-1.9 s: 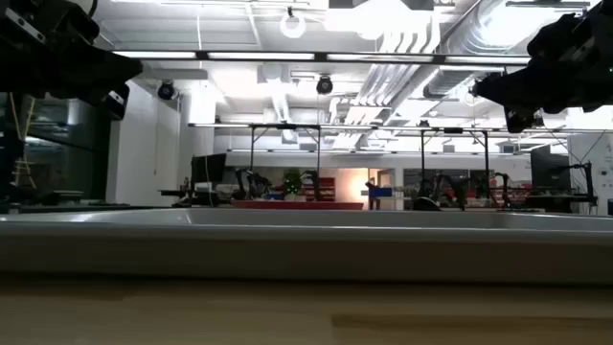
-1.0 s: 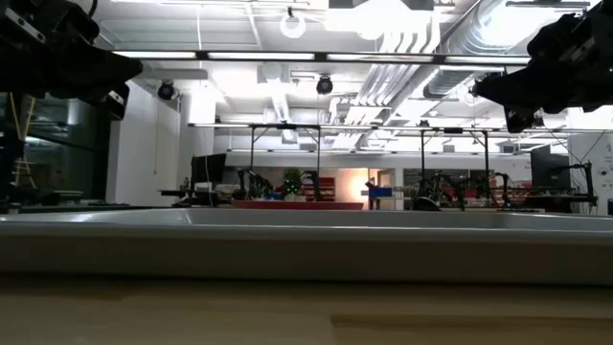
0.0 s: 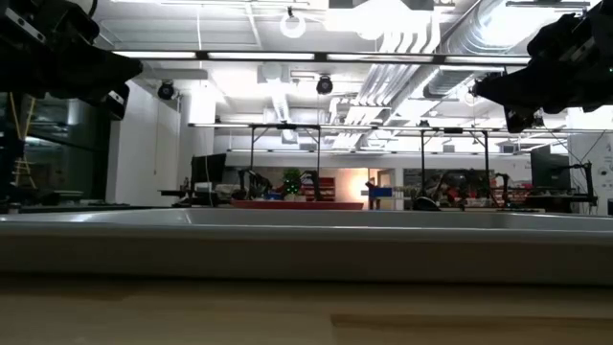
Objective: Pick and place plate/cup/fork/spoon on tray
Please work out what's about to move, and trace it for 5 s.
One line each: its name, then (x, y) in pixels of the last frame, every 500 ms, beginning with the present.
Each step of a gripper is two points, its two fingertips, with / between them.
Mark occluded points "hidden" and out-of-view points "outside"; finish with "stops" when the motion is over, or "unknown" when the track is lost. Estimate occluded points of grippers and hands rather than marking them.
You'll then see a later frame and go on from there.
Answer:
robot's right gripper: (477, 92)/(477, 92) (477, 92)/(477, 92) (477, 92)/(477, 92) (477, 92)/(477, 92) (477, 92)/(477, 92) (477, 92)/(477, 92) (477, 92)/(477, 92) (476, 86)/(476, 86) (467, 45)/(466, 48) (393, 134)/(410, 144) (348, 190)/(368, 195)

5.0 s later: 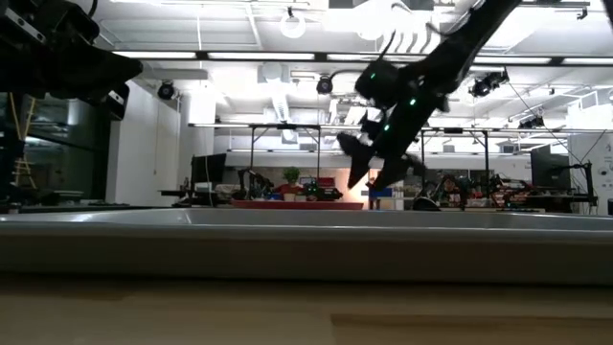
red plate: (298, 208) (298, 208) (333, 168) (367, 129) (402, 89) (423, 136) (444, 183) (456, 211) stops
robot's right gripper: (348, 190)/(368, 195) (348, 204)/(368, 208) (361, 208)/(362, 208) (368, 161)/(368, 161) (401, 109)/(401, 109) (404, 148)/(404, 148) (421, 185)/(421, 185) (424, 205)/(425, 206) (419, 170)/(424, 182) (393, 129)/(401, 137) (415, 162)/(423, 164)

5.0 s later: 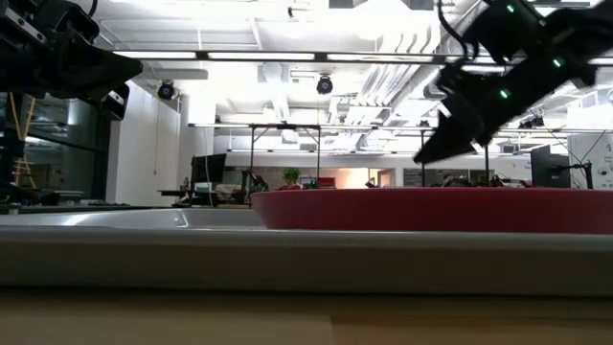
robot's left gripper: (142, 69)/(142, 69) (142, 60)/(142, 60) (154, 33)/(150, 27) (166, 4)/outside (65, 63)/(6, 32) outside outside outside outside outside (99, 4)/(98, 4)
robot's right gripper: (415, 162)/(423, 164) (410, 70)/(412, 84) (410, 65)/(412, 79) (410, 74)/(413, 87) (410, 81)/(413, 93) (410, 82)/(413, 93) (411, 87)/(414, 98) stops

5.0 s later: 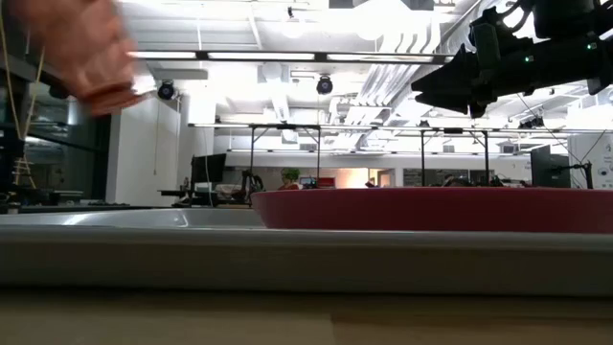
red plate: (452, 211) (452, 211) (452, 211) (452, 211) (452, 211) (452, 211) (452, 211) (452, 211) (456, 211) (466, 211) (477, 212)
translucent orange cup: (80, 38) (177, 116) (200, 141) (208, 150) stops
robot's left gripper: (99, 4)/(98, 4) (197, 100)/(197, 100) (226, 114)/(225, 114) (227, 135)/(226, 134) (231, 134)/(222, 130) (254, 81)/(242, 74) (271, 6)/outside (240, 1)/(240, 1) outside outside outside
robot's right gripper: (411, 87)/(414, 99) (411, 88)/(414, 100) (411, 90)/(415, 102) (411, 92)/(415, 104) (411, 92)/(415, 104) (411, 92)/(415, 104) (412, 93)/(415, 105) (411, 86)/(411, 99) (450, 111)/(450, 112) (532, 190)/(532, 190) (541, 219)/(541, 219)

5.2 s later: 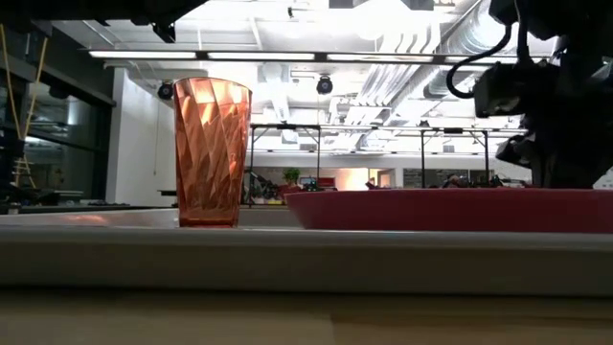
red plate: (481, 212) (489, 212) (497, 212) stops
robot's right gripper: (548, 221)/(548, 221) (500, 165)/(500, 165) (493, 145)/(496, 145) (508, 190)/(524, 188) (501, 191)/(517, 190) (491, 187)/(507, 188) (491, 187)/(507, 188) (489, 186)/(506, 186) (505, 192)/(524, 192) (522, 215)/(540, 211) (527, 228)/(544, 222)

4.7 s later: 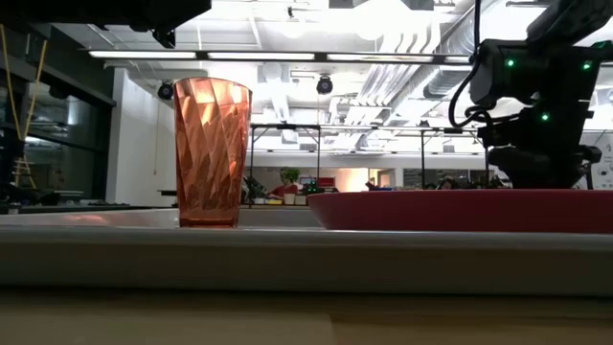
fork with wooden handle: hidden hidden hidden (508, 202) (482, 182) (437, 140) (389, 106) (351, 61) (340, 42) (334, 55) (326, 70)
robot's left gripper: (210, 3)/(210, 3) (210, 3)/(210, 3) (210, 4)/(210, 3) (210, 4)/(210, 3) (210, 3)/(210, 3) (210, 4)/(210, 3) (210, 4)/(210, 4) (220, 5)/(220, 5) (226, 8)/(226, 8) stops
robot's right gripper: (521, 219)/(538, 215) (529, 234)/(547, 227) (533, 235)/(539, 233) (532, 222)/(535, 221) (480, 180)/(483, 181) (431, 139)/(434, 142) (388, 120)/(390, 126) (336, 41)/(338, 47) (336, 42)/(337, 48) (333, 52)/(334, 57) (322, 70)/(324, 76)

